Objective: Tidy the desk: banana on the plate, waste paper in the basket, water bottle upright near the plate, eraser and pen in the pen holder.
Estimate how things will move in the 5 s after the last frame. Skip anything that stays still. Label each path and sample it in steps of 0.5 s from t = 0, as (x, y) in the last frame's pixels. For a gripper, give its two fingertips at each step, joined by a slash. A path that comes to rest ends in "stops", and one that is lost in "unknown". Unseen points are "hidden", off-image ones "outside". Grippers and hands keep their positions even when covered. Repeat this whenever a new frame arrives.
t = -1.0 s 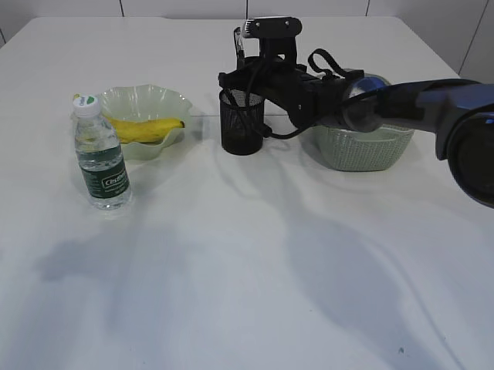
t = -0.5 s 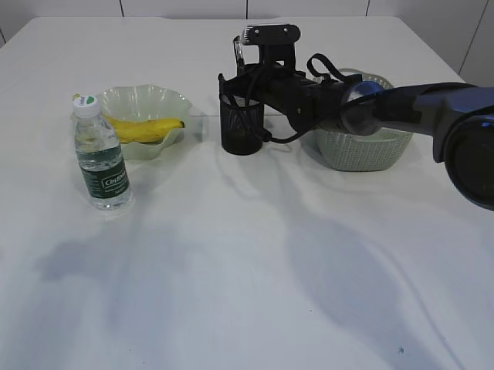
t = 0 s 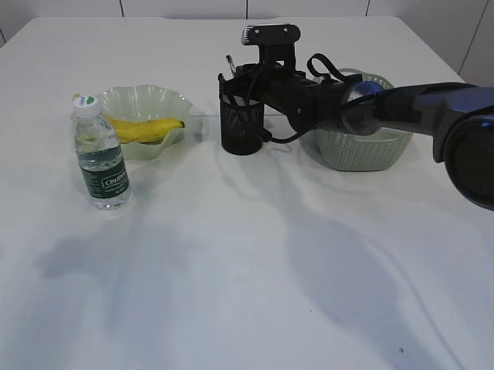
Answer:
black pen: (241, 97) (235, 108) stops
robot's right gripper: (240, 73)/(247, 73) (239, 74)/(247, 73) (241, 59)/(250, 58) (260, 31)/(274, 31) outside outside outside outside outside stops

